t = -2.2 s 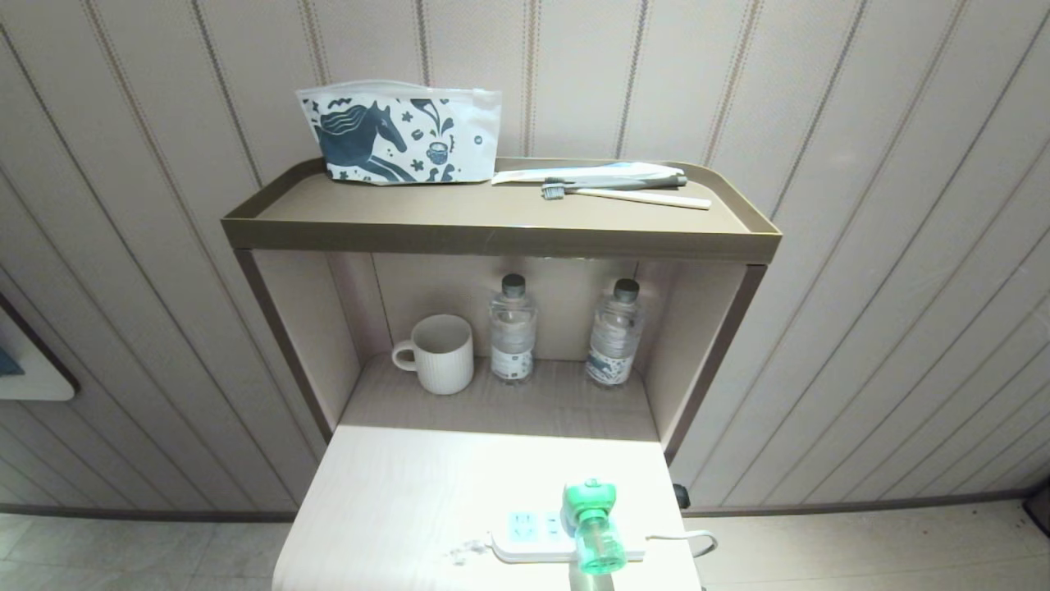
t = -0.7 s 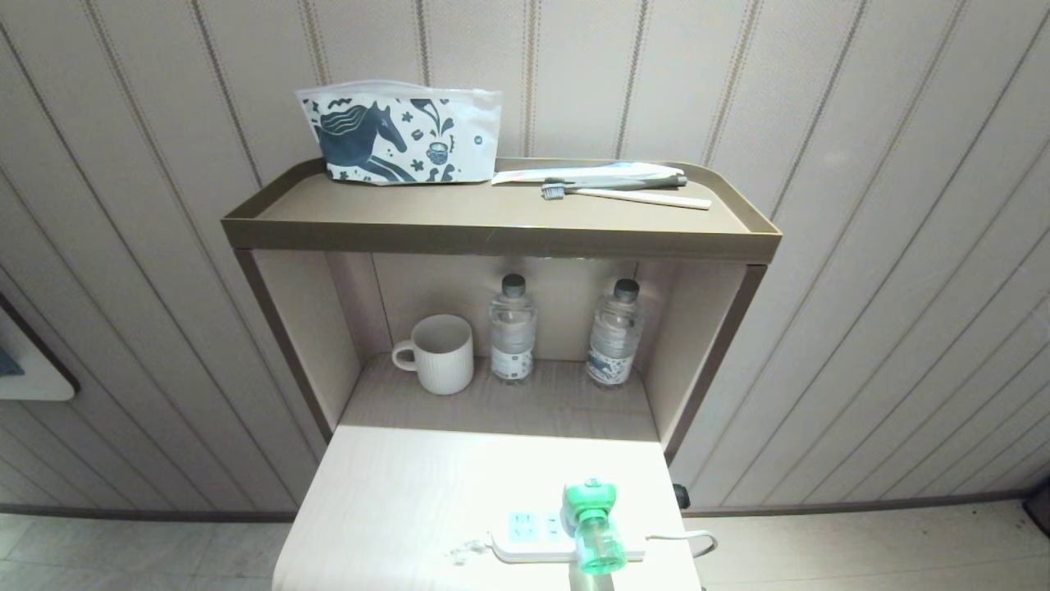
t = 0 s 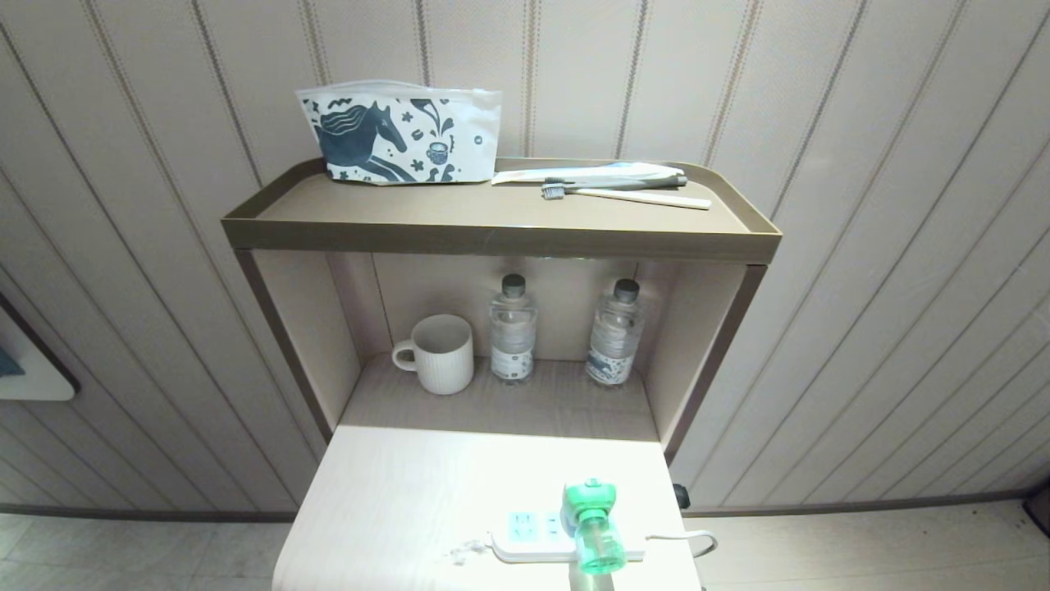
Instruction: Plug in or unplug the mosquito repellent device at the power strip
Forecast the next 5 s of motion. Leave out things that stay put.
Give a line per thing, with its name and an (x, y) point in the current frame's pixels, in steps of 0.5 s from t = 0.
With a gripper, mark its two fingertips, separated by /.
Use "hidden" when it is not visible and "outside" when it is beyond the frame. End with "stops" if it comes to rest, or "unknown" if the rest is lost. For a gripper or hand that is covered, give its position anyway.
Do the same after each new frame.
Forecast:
robot's right gripper: outside outside outside (830, 370)/(832, 370) (720, 468)/(723, 466) (627, 498)/(690, 486) (580, 516)/(665, 499) (555, 519)/(643, 499) (544, 519)/(631, 498) (546, 505)/(631, 489) (544, 494)/(633, 490)

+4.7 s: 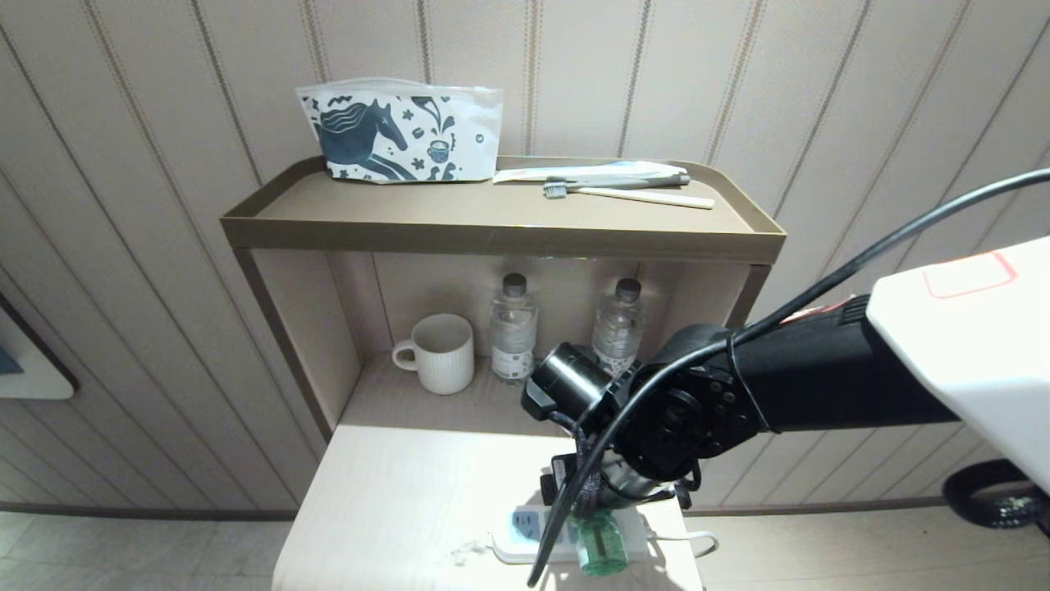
green and white mosquito repellent device: (596, 525) (596, 525) (596, 525) (595, 525) (594, 523) (585, 522) (544, 538) (516, 555) (515, 548) (524, 528) (532, 520)
white power strip with blue sockets: (568, 535) (568, 535) (568, 535) (567, 534) (564, 532) (554, 530) (514, 544) (488, 559) (487, 555) (495, 538) (503, 529)
robot's left gripper: outside outside outside outside outside outside outside outside (68, 564)/(70, 564) (341, 524)/(342, 524) (456, 495)/(458, 495)
robot's right gripper: (547, 503)/(634, 489) (542, 488)/(631, 490) (545, 491)/(633, 492) (563, 492)/(613, 492) (558, 495)/(605, 495) (543, 488)/(590, 484) (506, 495)/(555, 485) (474, 525)/(522, 508) (472, 517)/(520, 501) (482, 496)/(530, 482) (486, 494)/(533, 481)

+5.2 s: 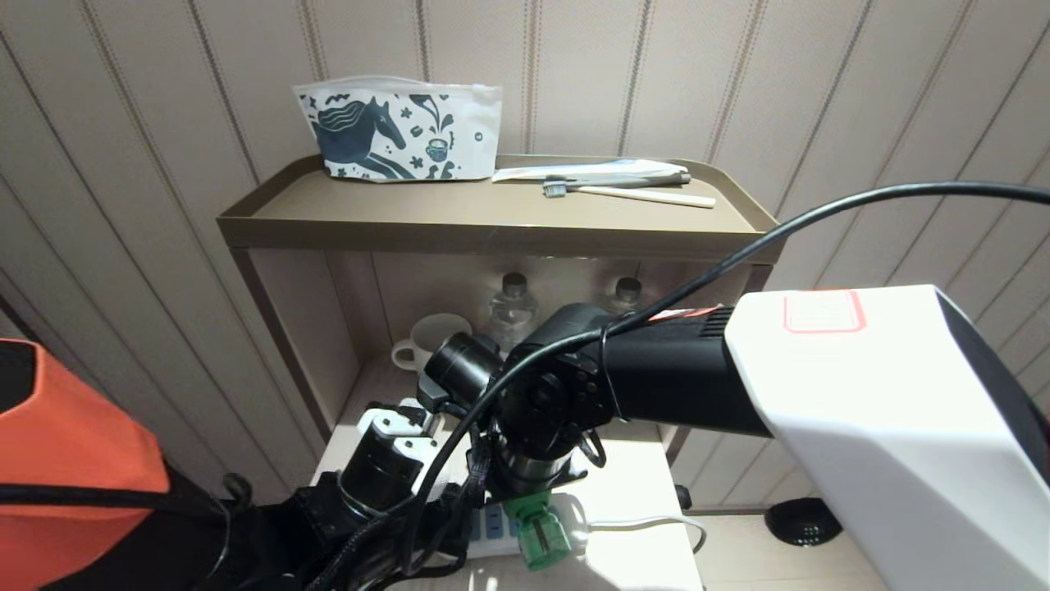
green and white mosquito repellent device: (535, 519) (535, 516) (535, 515) (535, 513) (536, 510) (536, 510) (537, 508) (540, 504) (549, 491) (558, 490) (568, 496)
robot's left gripper: (463, 499)/(464, 499) (463, 507)/(465, 507) (443, 491)/(445, 492) (445, 526)/(447, 526) (462, 537)/(464, 538) (471, 536)/(473, 537) (459, 551)/(461, 552) (457, 555)/(459, 555) (457, 557)/(458, 557) (453, 545)/(455, 546) (421, 506)/(422, 506)
robot's right gripper: (488, 494)/(534, 481) (489, 493)/(536, 481) (495, 489)/(541, 477) (493, 487)/(539, 476) (498, 484)/(543, 474) (498, 485)/(543, 475) (498, 485)/(543, 475) (500, 480)/(545, 469) (511, 467)/(557, 453) (519, 459)/(567, 446) (523, 467)/(571, 454)

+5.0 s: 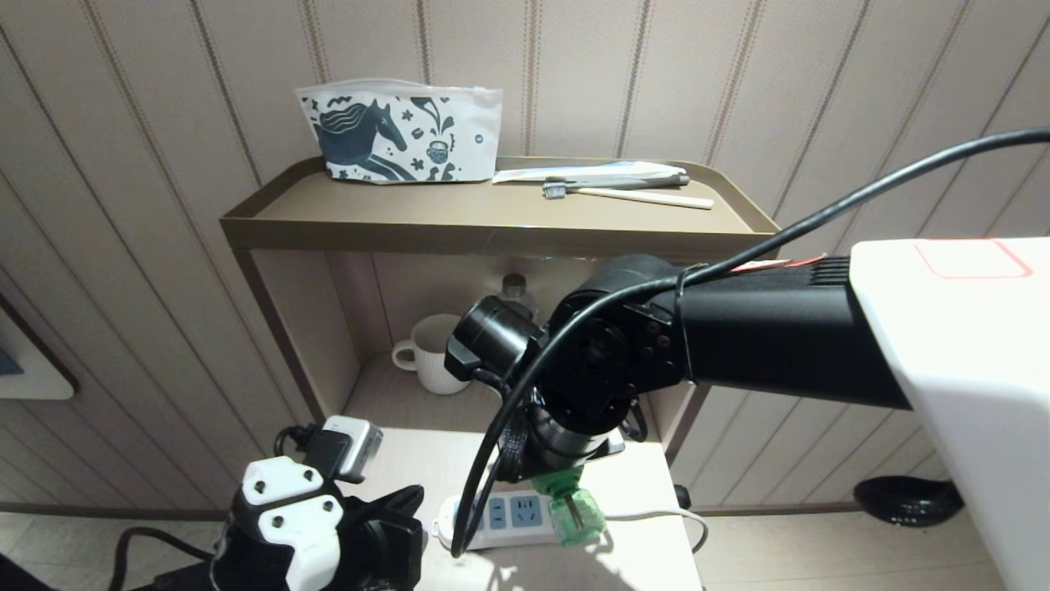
green and white mosquito repellent device: (568, 496) (578, 504) (591, 511) (616, 523) (632, 528) (628, 517) (622, 502) (627, 488) (643, 476) (662, 464) (689, 450)
white power strip with blue sockets: (512, 519) (512, 519) (512, 519) (512, 519) (512, 519) (512, 519) (512, 519) (512, 518) (512, 518) (512, 506) (512, 473)
robot's left gripper: (421, 506)/(422, 506) (302, 485)/(304, 485) (61, 570)/(63, 570) outside outside outside outside stops
robot's right gripper: (523, 467)/(571, 454) (530, 474)/(579, 460) (541, 477)/(591, 463) (557, 482)/(610, 468) (570, 484)/(625, 470) (571, 483)/(626, 469) (549, 459)/(603, 444) (556, 429)/(611, 413) (581, 407)/(638, 392) (580, 405)/(637, 390) (595, 391)/(655, 376)

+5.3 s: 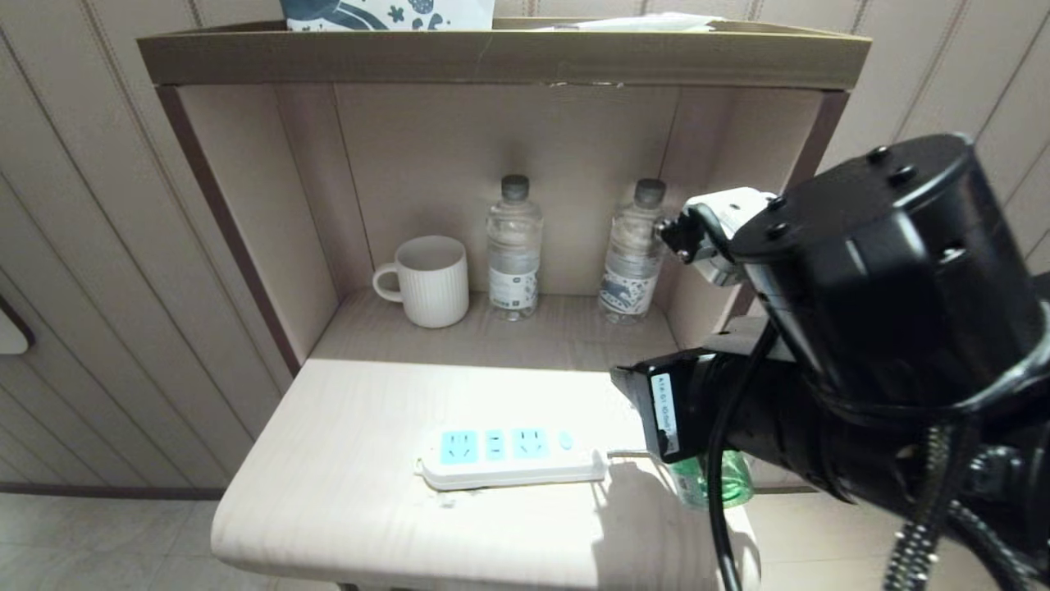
green and white mosquito repellent device: (704, 443) (722, 427) (713, 403) (712, 383) (690, 367) (639, 359) (606, 345) (569, 345) (534, 346) (521, 342) (517, 343)
white power strip with blue sockets: (512, 455) (514, 414) (514, 399) stops
robot's right gripper: (615, 376)/(678, 359) (637, 367)/(703, 350) (632, 327)/(698, 315) (646, 303)/(713, 291) (644, 285)/(712, 279) (576, 290)/(646, 280) (544, 273)/(618, 264) (503, 267)/(578, 257) (479, 279)/(554, 268) (470, 272)/(545, 263) (466, 276)/(540, 267)

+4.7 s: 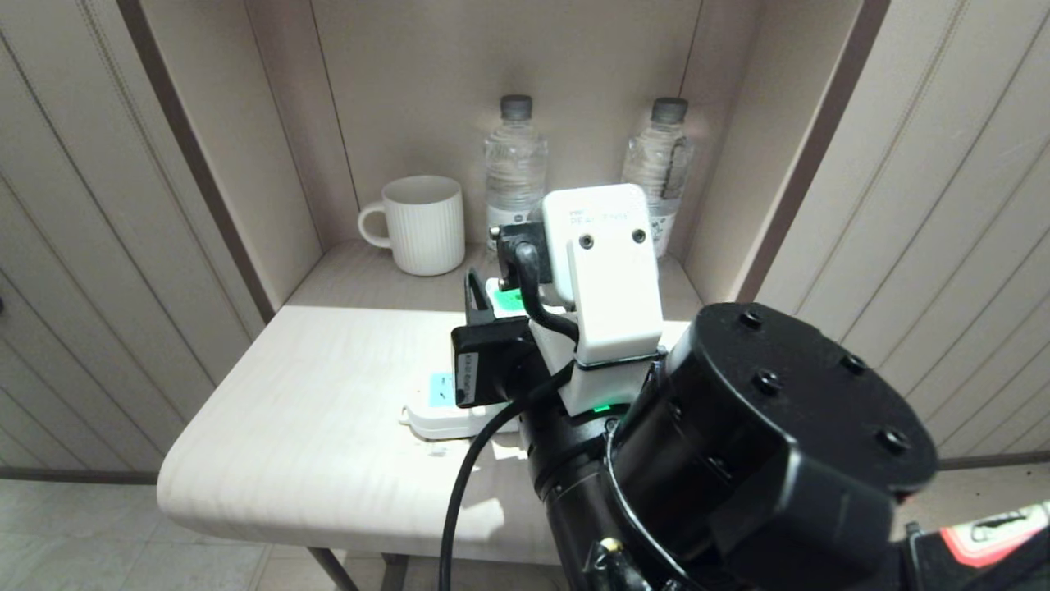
robot's right gripper: (468, 273)/(542, 264) (465, 278)/(538, 269) (465, 280)/(538, 271) (468, 280)/(541, 271) (449, 280)/(560, 267) (439, 272)/(574, 255) (432, 262)/(587, 241) (462, 216)/(633, 199) (550, 135)/(737, 127) (628, 156)/(814, 116) (775, 169)/(851, 145)

